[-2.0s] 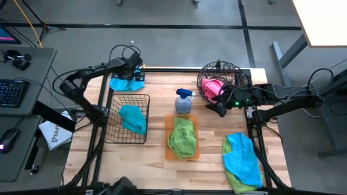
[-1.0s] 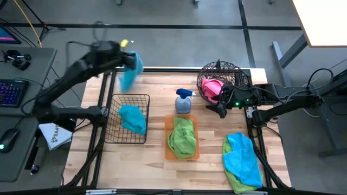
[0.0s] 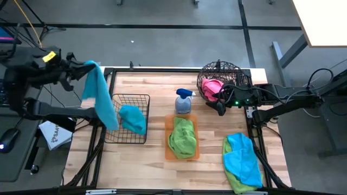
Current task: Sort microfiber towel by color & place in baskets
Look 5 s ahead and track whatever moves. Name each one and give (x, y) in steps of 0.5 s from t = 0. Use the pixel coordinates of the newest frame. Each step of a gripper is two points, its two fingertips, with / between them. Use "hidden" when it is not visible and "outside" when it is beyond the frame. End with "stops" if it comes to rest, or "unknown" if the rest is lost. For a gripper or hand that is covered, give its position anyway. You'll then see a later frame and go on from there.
teal microfiber towel: (100, 95) (138, 103) (128, 111) (128, 122) (129, 122) stops
blue microfiber towel: (243, 160) (243, 160) (243, 160) (243, 160) (243, 160) (243, 160) (243, 160) (243, 160) (243, 160) (242, 158) (223, 141)
green microfiber towel: (240, 166) (240, 166) (240, 166) (240, 166) (240, 166) (240, 166) (240, 166) (240, 166) (240, 166) (239, 165) (219, 138)
robot's left gripper: (98, 65)/(98, 65) (126, 92)/(126, 92) (110, 97)/(110, 97) (119, 116)/(119, 116) (134, 123)/(134, 123) (132, 122)/(132, 129) (148, 103)/(150, 112) (156, 101)/(160, 110) (158, 101)/(161, 110) (159, 93)/(162, 102) (155, 79)/(158, 89)
robot's right gripper: (206, 103)/(212, 97) (206, 103)/(212, 97) (206, 103)/(212, 97) (206, 102)/(212, 95) (202, 107)/(208, 101) (205, 116)/(208, 108) (217, 145)/(222, 137) (236, 162)/(243, 152) (239, 160)/(247, 151) (241, 155)/(241, 155) (229, 140)/(229, 140)

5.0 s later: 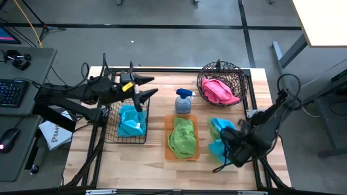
blue microfiber towel: (223, 141) (234, 145) (241, 162) (241, 162) (240, 161) (237, 157) (208, 128) (171, 102) (175, 108) (169, 105) (138, 89)
robot's left gripper: (155, 79)/(158, 89) (154, 78)/(157, 89) (154, 78)/(157, 88) (154, 78)/(157, 88) (153, 76)/(157, 85) (148, 63)/(154, 74) (144, 70)/(145, 82) (154, 91)/(149, 103) (174, 102)/(170, 113) (177, 109)/(175, 112) (135, 87)/(135, 88)
robot's right gripper: (229, 140)/(229, 140) (236, 144)/(236, 144) (238, 158)/(238, 158) (238, 157)/(239, 146) (244, 156)/(246, 148) (249, 157)/(249, 156) (220, 130)/(220, 130) (178, 104)/(178, 104) (174, 109)/(174, 109) (174, 110)/(174, 109) (179, 104)/(183, 92)

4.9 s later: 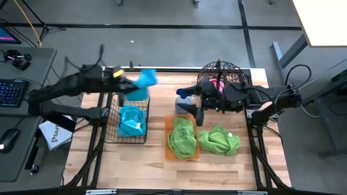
blue microfiber towel: (139, 86) (135, 103) (131, 121) stops
green microfiber towel: (219, 141) (219, 141) (219, 141) (219, 141) (218, 141) (215, 142) (209, 144) (198, 149) (192, 148) (188, 143) (184, 138)
robot's left gripper: (145, 86)/(145, 86) (128, 109)/(128, 110) (133, 117)/(134, 120) (130, 108)/(132, 117) (157, 122)/(158, 132) (146, 137)/(148, 146) (138, 118)/(137, 129) (139, 122)/(136, 134) (145, 119)/(143, 131) (143, 103)/(144, 114) (143, 98)/(145, 108)
robot's right gripper: (178, 105)/(181, 93) (185, 103)/(191, 92) (198, 105)/(203, 95) (214, 129)/(218, 119) (217, 147)/(220, 137) (217, 148)/(218, 143) (206, 136)/(206, 136) (187, 140)/(187, 140) (182, 139)/(182, 139) (178, 121)/(178, 121) (183, 132)/(183, 132)

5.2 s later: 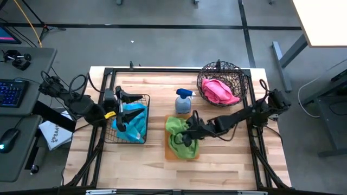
green microfiber towel: (182, 135) (181, 140) stops
robot's left gripper: (143, 97)/(144, 108) (135, 91)/(136, 104) (134, 91)/(135, 104) (137, 92)/(139, 103) (139, 96)/(140, 100) (133, 100)/(133, 100) (131, 98)/(131, 98) (132, 99)/(132, 99) (132, 99)/(132, 100) (132, 99)/(132, 100) (134, 102)/(134, 102)
robot's right gripper: (182, 133)/(182, 133) (178, 143)/(178, 140) (182, 144)/(181, 131) (187, 142)/(183, 131) (204, 130)/(205, 127) (212, 124)/(212, 124) (213, 132)/(213, 132) (213, 116)/(213, 116) (216, 119)/(216, 119) (217, 119)/(217, 119) (221, 117)/(221, 117)

